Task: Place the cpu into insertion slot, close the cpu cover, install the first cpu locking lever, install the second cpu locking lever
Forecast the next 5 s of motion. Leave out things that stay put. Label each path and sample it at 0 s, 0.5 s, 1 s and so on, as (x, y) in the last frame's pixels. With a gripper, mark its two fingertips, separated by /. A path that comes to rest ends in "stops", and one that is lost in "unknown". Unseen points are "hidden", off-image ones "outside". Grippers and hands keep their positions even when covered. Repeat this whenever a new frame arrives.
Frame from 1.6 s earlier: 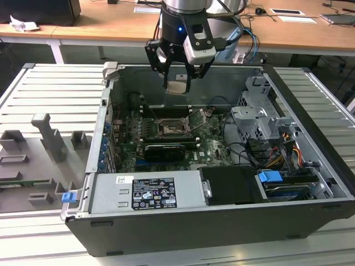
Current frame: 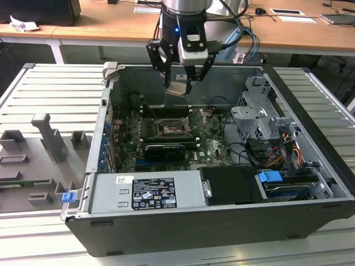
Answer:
gripper: (187, 94)/(169, 90) (187, 95)/(169, 90) (187, 95)/(170, 90) (187, 96)/(170, 90) (187, 97)/(171, 90) (187, 98)/(171, 91) (187, 99)/(171, 92) (187, 99)/(172, 92) stops

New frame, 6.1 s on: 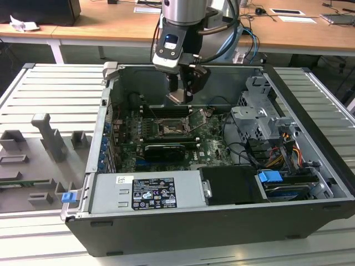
silver CPU chip: (179, 96) (179, 97) (179, 97) (179, 98) (179, 99) (179, 99) (179, 100) (179, 101) (179, 103) stops
gripper: (187, 104)/(174, 95) (187, 105)/(175, 95) (187, 105)/(175, 95) (186, 106)/(176, 96) (186, 107)/(176, 96) (186, 107)/(177, 97) (186, 108)/(177, 97) (185, 109)/(178, 98) (185, 111)/(177, 100) stops

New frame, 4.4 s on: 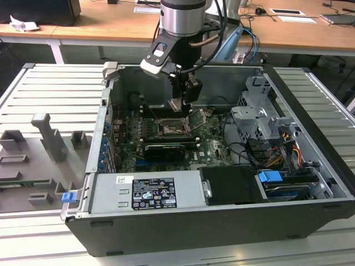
silver CPU chip: (179, 104) (179, 105) (179, 105) (179, 106) (179, 107) (179, 108) (179, 108) stops
gripper: (185, 113)/(177, 101) (185, 114)/(177, 102) (185, 114)/(177, 103) (185, 115)/(177, 103) (184, 115)/(177, 104) (184, 116)/(177, 105) (184, 117)/(177, 106) (184, 118)/(177, 107) (184, 119)/(178, 107) stops

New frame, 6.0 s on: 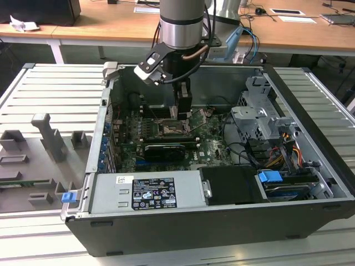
silver CPU chip: (180, 112) (180, 112) (180, 113) (180, 113) (180, 114) (180, 115) (180, 116) (179, 117) (178, 117) (177, 118) (176, 119)
gripper: (182, 121)/(180, 109) (182, 121)/(180, 110) (182, 122)/(180, 110) (181, 123)/(180, 111) (181, 123)/(180, 111) (181, 125)/(180, 113) (181, 125)/(180, 114) (181, 125)/(179, 114) (180, 126)/(178, 114) (179, 127)/(177, 115) (176, 129)/(175, 117)

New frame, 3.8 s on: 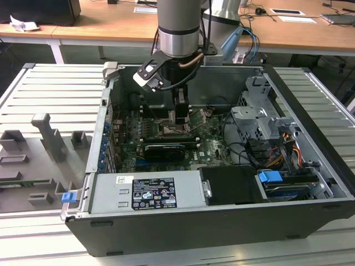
silver CPU chip: (179, 117) (177, 118) (176, 119) (175, 120) (174, 120) (174, 122) (174, 123) stops
gripper: (180, 126)/(178, 114) (179, 127)/(178, 115) (178, 128)/(176, 116) (175, 129)/(174, 117) (175, 129)/(173, 118) (174, 130)/(173, 119) (174, 132)/(173, 121) stops

